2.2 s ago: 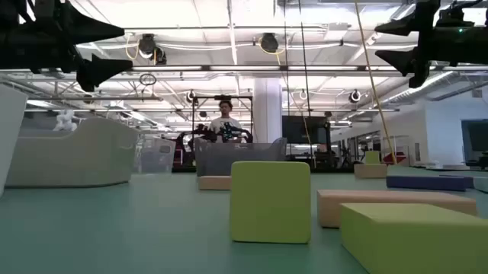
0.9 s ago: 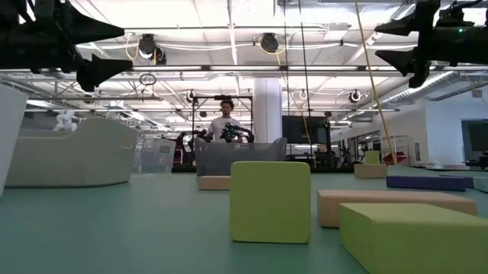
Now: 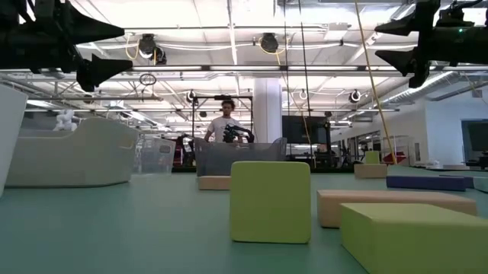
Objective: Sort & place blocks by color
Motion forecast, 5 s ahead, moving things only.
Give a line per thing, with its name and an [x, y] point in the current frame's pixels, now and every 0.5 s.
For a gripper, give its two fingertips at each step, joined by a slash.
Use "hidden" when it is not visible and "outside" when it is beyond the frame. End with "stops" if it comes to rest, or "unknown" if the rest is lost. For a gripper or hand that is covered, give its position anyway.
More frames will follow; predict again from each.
robot's left gripper: [133, 63]/[124, 33] [133, 63]/[124, 33] [133, 63]/[124, 33] [133, 63]/[124, 33] [133, 63]/[124, 32] [118, 27]/[117, 1] outside outside [149, 11]/outside [168, 39]/[183, 12] [171, 46]/[185, 19]
robot's right gripper: [375, 33]/[376, 54] [378, 27]/[378, 50] [383, 22]/[377, 48] [378, 17]/[376, 41] [366, 14]/[369, 35] [356, 5]/[364, 23] [343, 44]/[359, 51] [330, 77]/[344, 86] [332, 112]/[342, 116] [361, 143]/[359, 137] [368, 161]/[358, 155]

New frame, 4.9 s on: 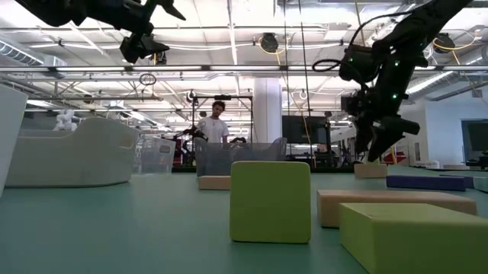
short tan block: [371, 170] [369, 170] [364, 169] [307, 101] [293, 50] [274, 53] hidden hidden hidden hidden hidden
robot's left gripper: [171, 47]/[186, 19] [169, 44]/[182, 15] [170, 45]/[182, 15] [171, 54]/[186, 26] [175, 53]/[193, 31] [177, 56]/[194, 35] [181, 56]/[196, 28] [187, 49]/[198, 14] stops
robot's right gripper: [368, 159]/[358, 152] [365, 172]/[361, 167] [355, 167]/[355, 165] [300, 91]/[303, 95] [289, 41]/[291, 49] [273, 44]/[276, 51] [251, 100]/[257, 105] [249, 112]/[259, 120] [292, 121]/[309, 124] [337, 142]/[357, 144] [349, 149]/[371, 150]

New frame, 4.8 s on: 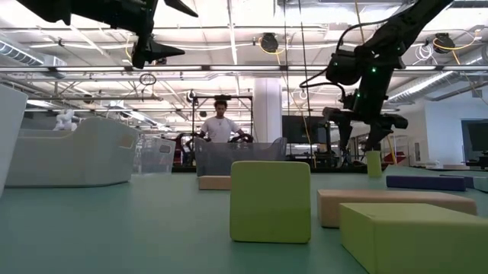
green cylinder block: [374, 164] [375, 164] [377, 164] [371, 162] [355, 157] [333, 131] [306, 91] [279, 51] [268, 34] [269, 33] [256, 35]
robot's left gripper: [186, 50]/[197, 15] [185, 50]/[197, 16] [185, 49]/[198, 17] [185, 51]/[197, 18] [185, 52]/[197, 18] [186, 41]/[199, 12] [211, 29]/[226, 21] [243, 32]/[259, 32] [253, 35]/[267, 29] [262, 33]/[267, 30] [255, 33]/[261, 30]
robot's right gripper: [344, 147]/[366, 149] [347, 147]/[368, 148] [360, 153]/[382, 152] [366, 159]/[386, 157] [364, 170]/[374, 171] [284, 63]/[286, 72] [268, 23]/[269, 34] [258, 31]/[259, 42] [256, 27]/[257, 39] [256, 26]/[257, 38] [261, 12]/[261, 41]

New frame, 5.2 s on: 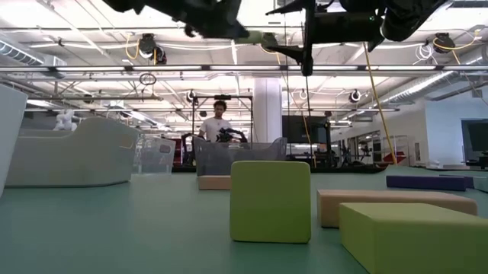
green cylinder block: [248, 37] [187, 48] [135, 99] hidden hidden hidden [136, 161] stops
robot's left gripper: [237, 33]/[244, 32] [178, 46]/[186, 45] [127, 110]/[136, 111] [120, 133]/[132, 135] [129, 131]/[149, 133] [178, 94]/[191, 89] [181, 60]/[192, 48] [182, 50]/[192, 34] [181, 42]/[191, 21] [183, 37]/[194, 13] [188, 48]/[200, 25]
robot's right gripper: [266, 15]/[267, 45] [272, 50]/[278, 74] [273, 57]/[282, 79] [272, 53]/[279, 77] [265, 31]/[270, 59] outside/[259, 27] [244, 44]/[249, 66] [244, 148]/[238, 148] [241, 176]/[237, 174] [245, 185]/[249, 183] [245, 183]/[249, 184]

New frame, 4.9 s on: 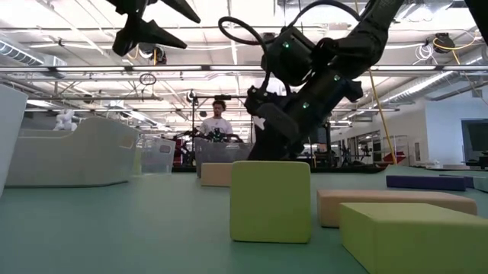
teal cube: hidden [255, 134] [242, 43] hidden hidden hidden hidden [221, 2] [146, 56] hidden hidden
robot's left gripper: [187, 46]/[199, 22] [189, 51]/[201, 28] [210, 6]/outside outside outside outside outside outside [155, 51]/[161, 42] [56, 127]/[62, 126] [48, 137]/[60, 136]
robot's right gripper: [244, 183]/[250, 184] [237, 133]/[241, 139] [226, 6]/[228, 20] outside outside outside outside [254, 3]/[260, 28] [266, 35]/[275, 59] [284, 64]/[290, 91] [264, 70]/[271, 96]

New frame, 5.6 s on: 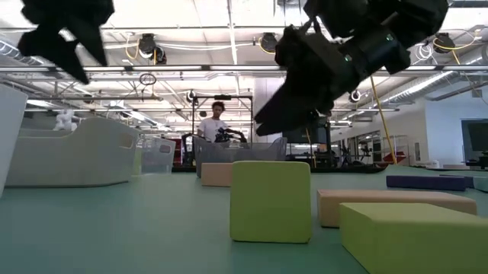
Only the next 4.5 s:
long tan block: [242, 175] [241, 175] [239, 175] [238, 137] [237, 14] hidden [254, 77] hidden hidden hidden
robot's left gripper: [93, 82]/[109, 64] [161, 33]/[173, 1] [182, 16]/outside [182, 18]/outside [183, 18]/outside [184, 18]/outside [183, 19]/outside [183, 19]/outside [183, 21]/outside [186, 30]/[196, 7]
robot's right gripper: [253, 125]/[256, 135] [253, 167]/[262, 168] [261, 175]/[262, 175] [248, 131]/[250, 133] [246, 13]/[247, 17] outside [255, 63]/[257, 65] [258, 112]/[260, 114] [251, 112]/[262, 120] [314, 104]/[330, 114]

